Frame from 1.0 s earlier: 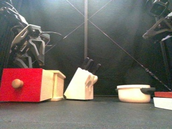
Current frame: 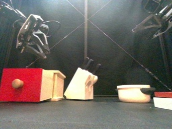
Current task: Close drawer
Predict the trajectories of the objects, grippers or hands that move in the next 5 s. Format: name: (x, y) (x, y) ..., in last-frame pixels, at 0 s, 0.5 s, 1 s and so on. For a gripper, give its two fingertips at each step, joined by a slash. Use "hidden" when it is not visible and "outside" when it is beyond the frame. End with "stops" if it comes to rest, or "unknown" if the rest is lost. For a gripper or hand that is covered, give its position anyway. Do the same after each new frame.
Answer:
wooden drawer with red front: (28, 85) (28, 85) (28, 85) (28, 85) (28, 85) (28, 85) (28, 85) (28, 85) (31, 85) (35, 85) (38, 85)
robot's left gripper: (45, 58)/(51, 48) (55, 51)/(56, 51) (54, 59)/(54, 59) (54, 73)/(55, 73) (54, 77)/(54, 77) (53, 77)/(53, 77) stops
robot's right gripper: (136, 29)/(136, 29) (119, 24)/(119, 24) (93, 22)/(93, 22) (63, 32)/(63, 32) (43, 44)/(43, 44) (33, 54)/(33, 54) (36, 61)/(36, 61) (39, 64)/(39, 64) (40, 65)/(40, 65) (45, 67)/(45, 67) (48, 70)/(48, 70)

